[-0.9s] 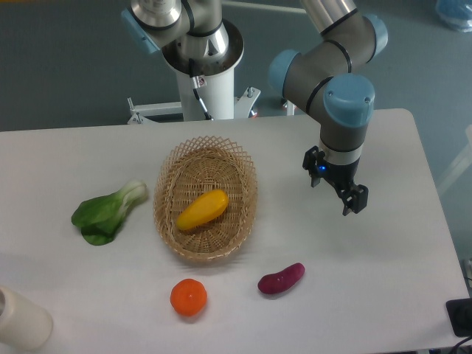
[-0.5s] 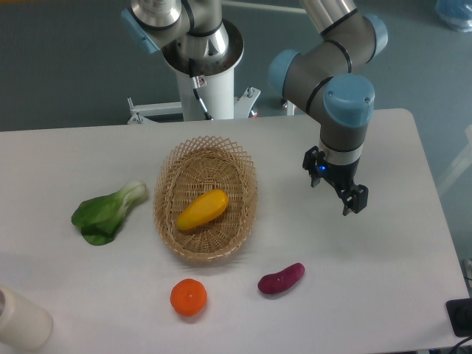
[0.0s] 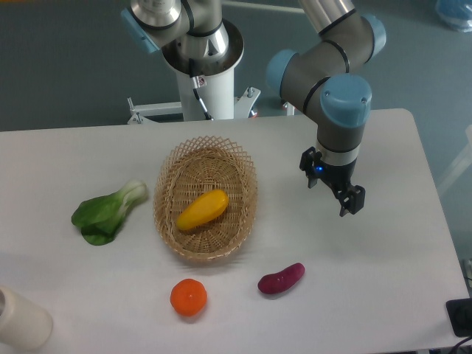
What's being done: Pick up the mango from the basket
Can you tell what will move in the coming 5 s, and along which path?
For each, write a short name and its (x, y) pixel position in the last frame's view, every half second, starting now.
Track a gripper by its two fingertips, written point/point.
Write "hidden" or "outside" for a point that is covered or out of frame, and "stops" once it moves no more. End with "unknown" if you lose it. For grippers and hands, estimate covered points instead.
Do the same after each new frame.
yellow mango: (202, 209) (202, 209) (202, 209) (202, 209) (202, 209) (202, 209) (204, 210) (213, 213) (244, 218) (275, 223) (301, 222)
gripper: (344, 213)/(314, 186) (318, 226)/(286, 202) (270, 236)/(236, 214) (226, 232)/(195, 209) (218, 224)/(188, 201) (215, 221)/(187, 198) (211, 215)/(200, 205) (217, 218)/(206, 209) (244, 224)/(230, 215) (290, 226)/(275, 217) (319, 224)/(305, 214)

